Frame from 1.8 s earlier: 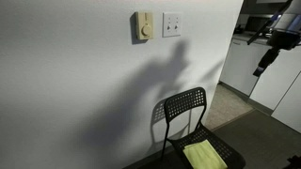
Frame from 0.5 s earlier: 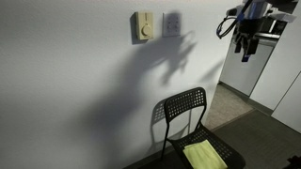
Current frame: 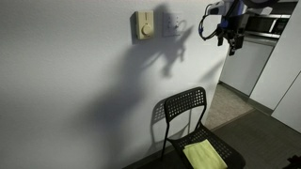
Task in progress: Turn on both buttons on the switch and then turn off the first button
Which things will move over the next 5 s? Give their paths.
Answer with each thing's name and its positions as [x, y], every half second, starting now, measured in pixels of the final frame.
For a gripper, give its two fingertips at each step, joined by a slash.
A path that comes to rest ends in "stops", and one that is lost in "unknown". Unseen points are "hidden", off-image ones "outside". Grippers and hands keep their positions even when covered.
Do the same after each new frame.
gripper: [220, 46]/[231, 55] [212, 42]/[226, 50] [214, 36]/[225, 46] [214, 33]/[225, 46] [200, 37]/[210, 51] [195, 37]/[206, 51] [196, 30]/[206, 45] [186, 34]/[195, 49] [180, 33]/[188, 47] [178, 31]/[185, 46] [178, 31]/[185, 45]

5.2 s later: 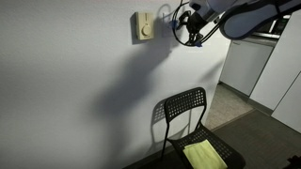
gripper: [178, 30]/[185, 44] [179, 25]/[187, 39] [179, 25]/[186, 40] [176, 28]/[183, 43] [172, 38]/[180, 52] [170, 36]/[178, 51] [171, 33]/[179, 47] [170, 31]/[178, 45] [171, 26]/[180, 40] [171, 26]/[180, 40] [174, 25]/[182, 40]

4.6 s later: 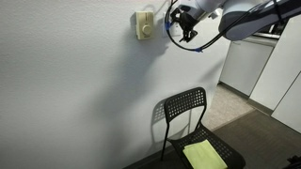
gripper: [171, 26]/[180, 40] [175, 25]/[183, 40] [175, 24]/[183, 39] [183, 14]/[190, 29] [186, 18]/[193, 33] [184, 18]/[191, 34] [183, 14]/[190, 30] [181, 10]/[188, 26] stops

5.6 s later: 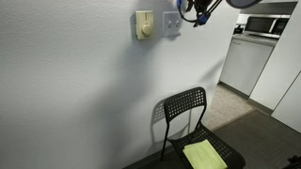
gripper: [188, 12]/[195, 26] [190, 20]/[197, 33] [186, 19]/[194, 33] [183, 16]/[191, 30] [179, 17]/[188, 30] [179, 18]/[188, 31] [182, 19]/[190, 32] [180, 21]/[188, 33] [179, 23]/[188, 35] [178, 27]/[186, 39] [181, 34]/[191, 44]

